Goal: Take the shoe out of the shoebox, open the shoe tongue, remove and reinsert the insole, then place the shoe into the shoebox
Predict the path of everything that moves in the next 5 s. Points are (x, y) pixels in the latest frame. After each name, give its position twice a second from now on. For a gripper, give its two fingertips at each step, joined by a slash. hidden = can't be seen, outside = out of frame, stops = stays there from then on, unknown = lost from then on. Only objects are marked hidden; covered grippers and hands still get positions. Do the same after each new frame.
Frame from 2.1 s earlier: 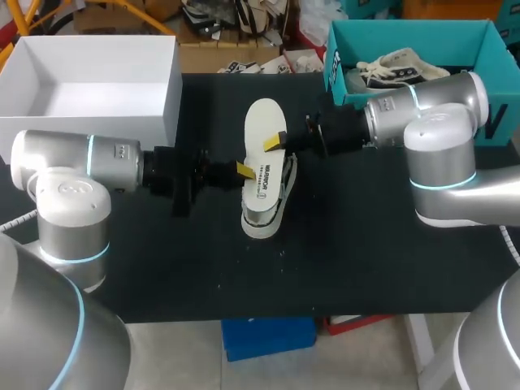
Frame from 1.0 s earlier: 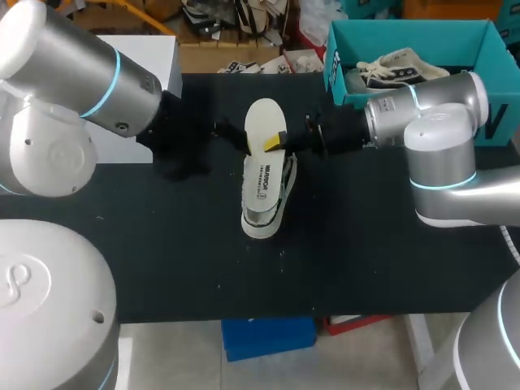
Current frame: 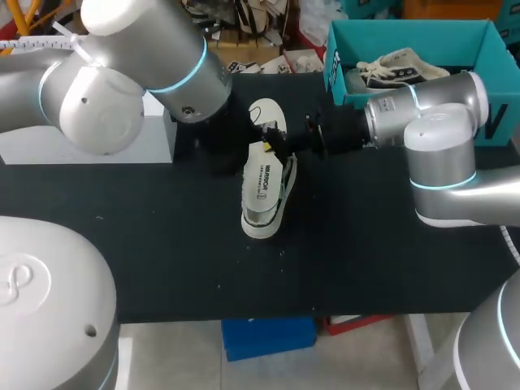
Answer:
robot's left gripper: (285, 163)/(242, 173) (285, 157)/(242, 164) (283, 122)/(241, 130) (281, 96)/(240, 103) (286, 99)/(245, 106) (290, 116)/(248, 126) (276, 137)/(238, 154) (252, 142)/(226, 167) (243, 138)/(231, 165) (241, 152)/(235, 180) (248, 153)/(248, 170)

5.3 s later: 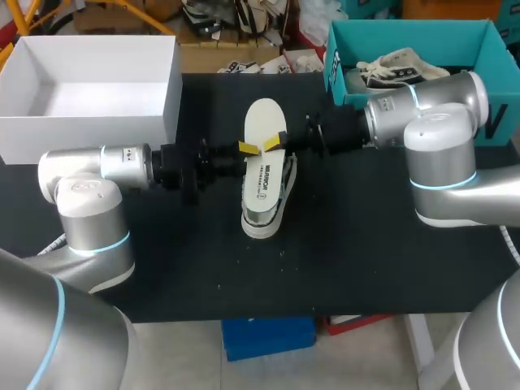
white insole: (264, 155) (265, 155) (265, 155) (265, 155) (265, 155) (266, 156) (266, 159) (254, 169) (239, 193) (230, 213) (227, 222)
robot's left gripper: (258, 153)/(258, 165) (266, 154)/(266, 158) (265, 157)/(265, 164) (270, 153)/(271, 158) (268, 158)/(268, 164) (269, 160)/(269, 162) (268, 164)/(268, 166) (257, 172)/(256, 174) (242, 196)/(241, 198) (232, 218)/(231, 220) (229, 225)/(228, 227)
robot's right gripper: (263, 148)/(264, 149) (264, 148)/(265, 149) (263, 148)/(264, 149) (265, 147)/(265, 148) (263, 148)/(264, 149) (264, 148)/(264, 149) (265, 145)/(267, 149) (281, 134)/(295, 154) (309, 146)/(330, 169) (336, 144)/(362, 167) (344, 148)/(371, 172)

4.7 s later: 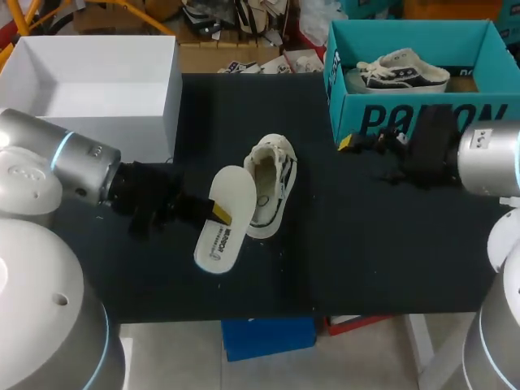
white insole: (226, 219) (228, 223) (231, 222) (231, 228) (235, 227) (242, 219) (248, 210) (254, 201) (258, 193) (262, 186) (262, 193)
robot's left gripper: (229, 221)/(228, 224) (232, 226)/(230, 229) (234, 224)/(233, 226) (233, 231)/(231, 233) (239, 230)/(237, 232) (245, 219)/(243, 221) (250, 216)/(248, 217) (257, 204)/(255, 206) (259, 199)/(258, 201) (265, 192)/(263, 194) (268, 188)/(257, 200)

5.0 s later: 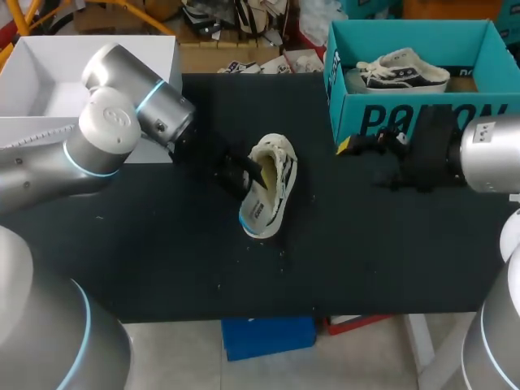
white insole: (262, 193) (262, 193) (262, 191) (264, 188) (265, 184) (265, 181) stops
robot's left gripper: (268, 188)/(257, 200) (264, 200)/(256, 208) (255, 207)/(253, 208) (258, 202)/(256, 204) (259, 198)/(258, 200) (260, 195)/(258, 197) (263, 192)/(261, 194) (267, 186)/(255, 199) (262, 199)/(250, 210) (258, 203)/(256, 205) (259, 200)/(257, 201)

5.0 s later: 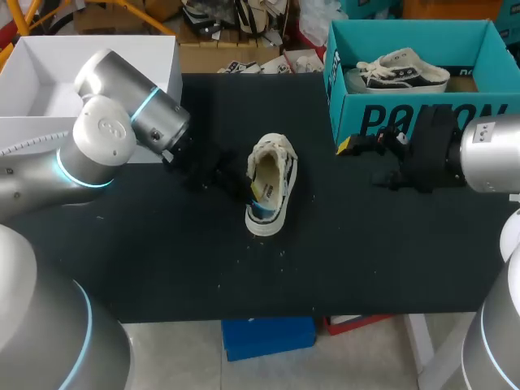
robot's left gripper: (259, 200)/(257, 202) (263, 202)/(262, 203) (271, 200)/(256, 211) (259, 194)/(246, 199) (256, 203)/(256, 203) (258, 210)/(258, 210) (265, 214)/(265, 214) (271, 212)/(271, 212) (262, 192)/(262, 192) (249, 179)/(236, 181) (259, 176)/(220, 183)

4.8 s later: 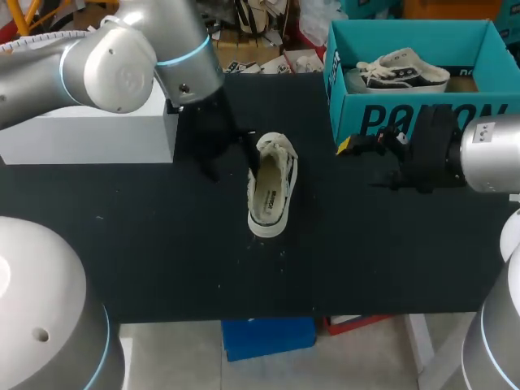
robot's left gripper: (255, 177)/(223, 182) (259, 174)/(219, 182) (249, 162)/(217, 168) (246, 144)/(230, 151) (258, 142)/(258, 142) (268, 158)/(268, 158) (262, 172)/(262, 172) (251, 155)/(237, 158) (256, 160)/(235, 165) (255, 169)/(236, 172) (255, 179)/(237, 180)

